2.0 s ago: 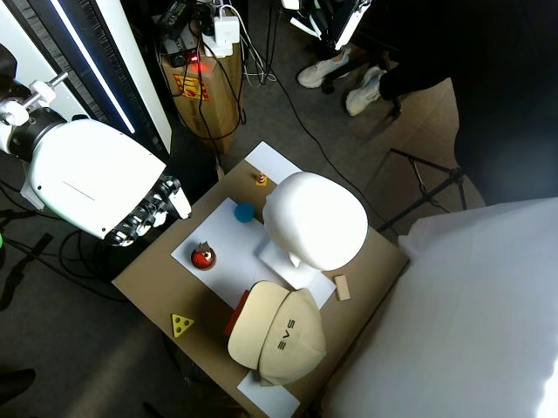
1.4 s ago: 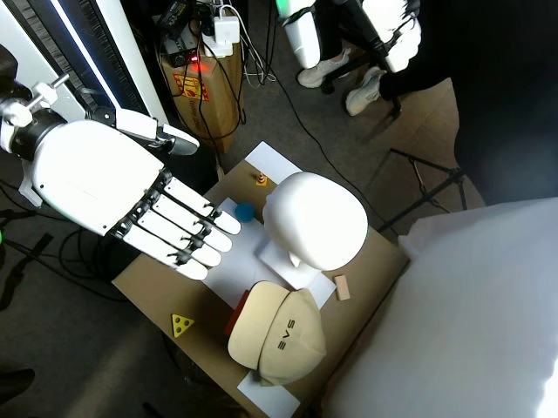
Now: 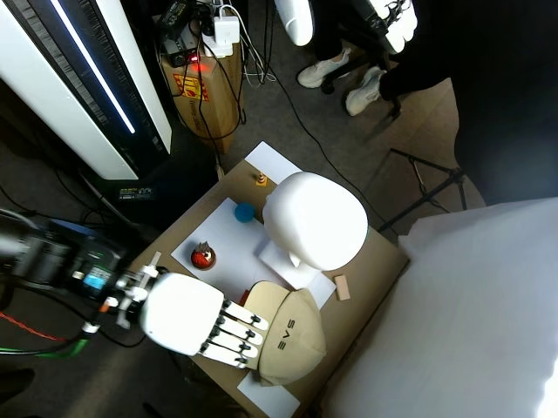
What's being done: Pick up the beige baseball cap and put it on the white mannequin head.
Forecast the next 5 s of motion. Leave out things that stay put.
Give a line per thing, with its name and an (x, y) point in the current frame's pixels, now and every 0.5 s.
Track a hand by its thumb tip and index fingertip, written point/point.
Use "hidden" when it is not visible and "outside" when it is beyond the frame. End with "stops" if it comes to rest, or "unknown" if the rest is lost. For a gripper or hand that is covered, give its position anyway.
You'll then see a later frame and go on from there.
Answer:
beige baseball cap: (278, 334) (278, 334) (278, 334) (278, 334) (278, 334) (278, 334) (276, 332) (277, 333) (284, 337) (307, 335) (336, 302)
left robot hand: (233, 317)/(267, 327) (248, 324)/(282, 336) (260, 325)/(296, 336) (260, 320)/(293, 327) (261, 321)/(298, 329) (262, 322)/(300, 330) (263, 323)/(293, 328) (270, 325)/(292, 326) (285, 328)/(311, 333) (307, 315)/(334, 314) (330, 265)/(355, 252)
right robot hand: (302, 44)/(397, 51) (309, 41)/(400, 48) (312, 41)/(403, 47) (314, 42)/(405, 47) stops

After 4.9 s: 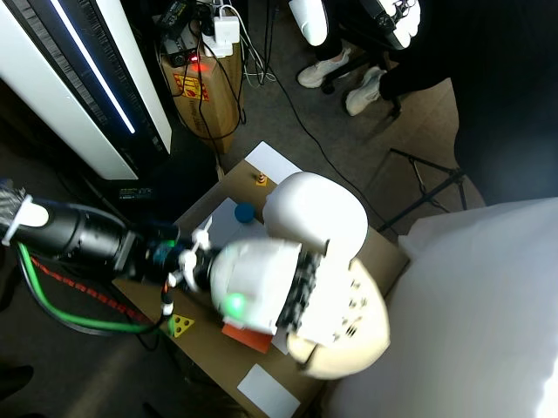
beige baseball cap: (334, 312) (344, 262) (329, 232) (322, 223) (315, 214) (309, 207) (307, 204) (306, 202) (308, 203) stops
left robot hand: (330, 281)/(353, 268) (333, 199)/(363, 185) (310, 153)/(337, 131) (296, 156)/(319, 134) (282, 158)/(301, 137) (270, 160)/(286, 140) (264, 162)/(280, 145) (258, 163)/(276, 149) (254, 166)/(278, 155) (249, 169)/(279, 160) (239, 173)/(274, 167)
right robot hand: (316, 44)/(402, 47) (318, 44)/(404, 46) (309, 50)/(387, 53) (294, 59)/(368, 65) (279, 67)/(349, 76) (265, 75)/(331, 86) (257, 78)/(324, 92) (250, 81)/(317, 97) (247, 81)/(314, 97) (243, 82)/(312, 97) (238, 80)/(305, 95)

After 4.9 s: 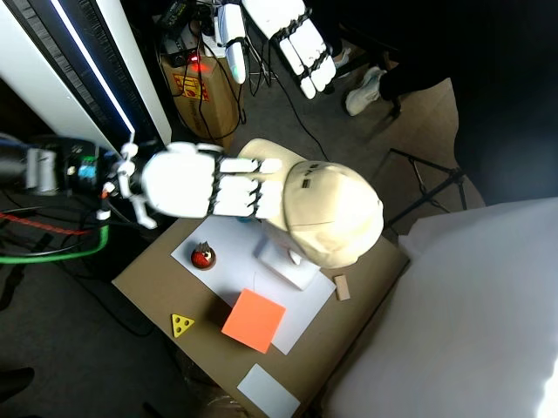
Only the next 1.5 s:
left robot hand: (246, 171)/(281, 165) (212, 181)/(245, 179) (177, 191)/(209, 193) (150, 199)/(180, 205)
right robot hand: (240, 82)/(310, 97) (230, 73)/(288, 86) (220, 63)/(266, 76) (213, 56)/(248, 68)

